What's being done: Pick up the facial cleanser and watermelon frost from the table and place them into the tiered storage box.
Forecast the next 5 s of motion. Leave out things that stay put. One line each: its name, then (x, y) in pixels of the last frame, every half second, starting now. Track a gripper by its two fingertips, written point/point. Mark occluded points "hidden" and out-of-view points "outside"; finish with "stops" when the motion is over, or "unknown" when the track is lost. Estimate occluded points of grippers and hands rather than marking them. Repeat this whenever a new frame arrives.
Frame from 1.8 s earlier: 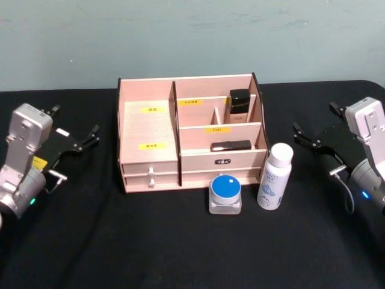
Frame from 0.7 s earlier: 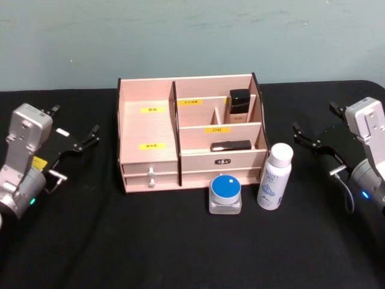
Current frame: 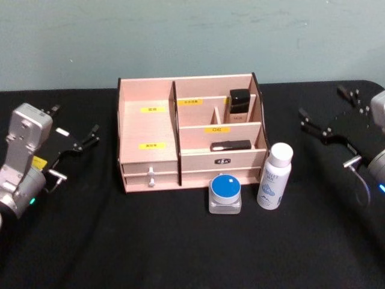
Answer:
white bottle: (275, 176) (275, 176) (275, 176) (275, 176) (275, 176) (275, 176) (275, 176) (275, 176) (274, 176) (275, 175) (280, 162)
robot's right gripper: (303, 114)/(339, 92) (289, 123)/(327, 93) (275, 168)/(308, 139) (273, 185)/(303, 160) (269, 183)/(298, 159) (263, 179)/(292, 156) (258, 178)/(287, 154) (256, 178)/(284, 155) (260, 173)/(278, 158) (261, 173)/(278, 159) (266, 161)/(284, 146)

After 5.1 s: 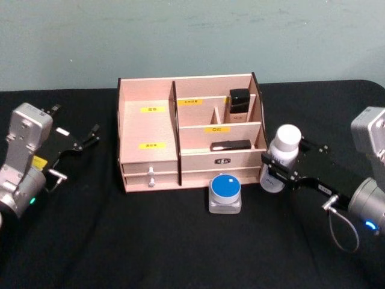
white bottle: (281, 158) (259, 123) (227, 103) (212, 92) (208, 90) (204, 89) (202, 90) (202, 99) (202, 106) (199, 107) (197, 107)
robot's right gripper: (266, 156)/(284, 140) (243, 121)/(261, 103) (208, 96)/(225, 79) (194, 87)/(211, 71) (197, 82)/(214, 67) (191, 83)/(208, 68) (187, 88)/(204, 74) (188, 99)/(204, 85) (188, 103)/(204, 89) (184, 106)/(210, 84) (192, 102)/(218, 77)

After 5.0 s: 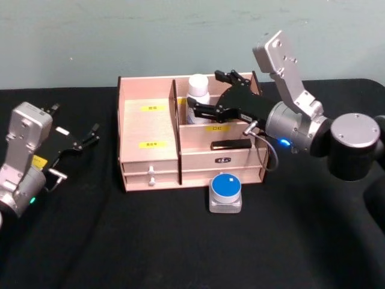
robot's right gripper: (192, 102)/(218, 77) (206, 125)/(234, 94) (216, 174)/(247, 144) (225, 206)/(255, 181) (224, 207)/(254, 183) (216, 202)/(246, 179) (215, 198)/(243, 176) (212, 199)/(241, 176) (211, 199)/(240, 177) (215, 196)/(236, 180) (215, 196)/(236, 180)

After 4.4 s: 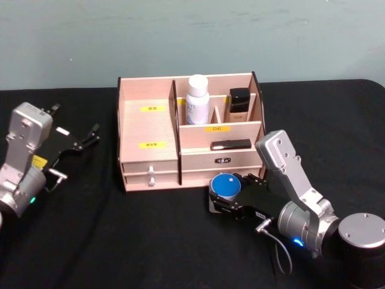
clear jar with blue lid: (225, 194) (224, 192) (223, 190) (218, 187) (187, 175) (156, 157) (149, 138) (147, 123) (148, 120) (146, 126) (146, 127)
robot's right gripper: (215, 196)/(236, 179) (215, 196)/(236, 180) (215, 196)/(236, 180) (209, 188)/(230, 170) (179, 176)/(200, 155) (144, 159)/(165, 137) (135, 138)/(156, 118) (137, 125)/(158, 107) (138, 122)/(159, 105) (136, 128)/(157, 111) (134, 131)/(160, 110)

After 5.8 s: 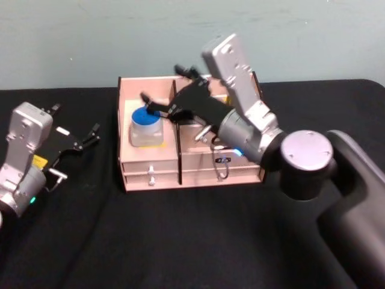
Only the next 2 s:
robot's right gripper: (146, 97)/(178, 70) (231, 66)/(271, 43) (291, 75)/(334, 59) (300, 104)/(340, 92) (300, 102)/(340, 89)

